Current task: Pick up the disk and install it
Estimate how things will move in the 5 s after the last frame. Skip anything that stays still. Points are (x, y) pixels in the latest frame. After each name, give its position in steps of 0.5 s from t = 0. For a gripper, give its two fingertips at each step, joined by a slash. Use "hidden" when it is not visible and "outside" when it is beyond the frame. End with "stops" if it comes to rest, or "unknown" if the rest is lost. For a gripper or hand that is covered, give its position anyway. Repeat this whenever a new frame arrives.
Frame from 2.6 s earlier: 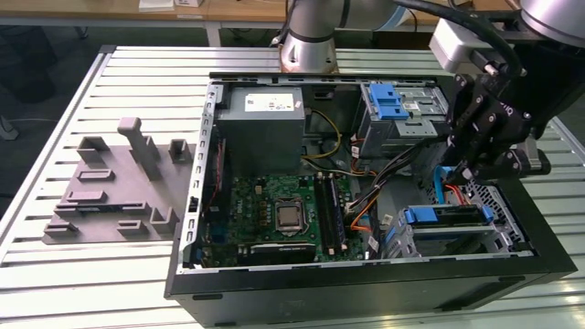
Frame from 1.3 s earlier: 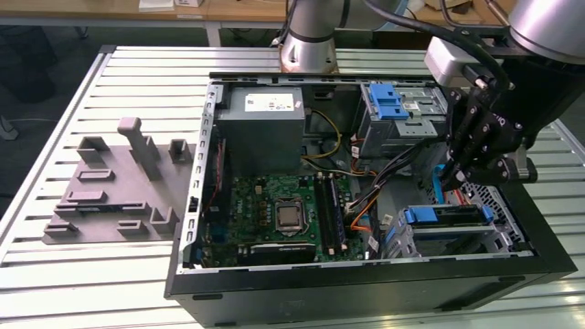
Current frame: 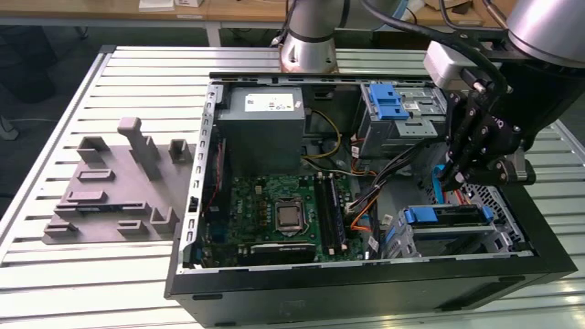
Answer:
black robot gripper: (438, 183)/(443, 190) (441, 187)/(446, 195) (444, 192)/(449, 199) (443, 196)/(449, 203) (442, 199)/(447, 206) (440, 200)/(445, 207) stops

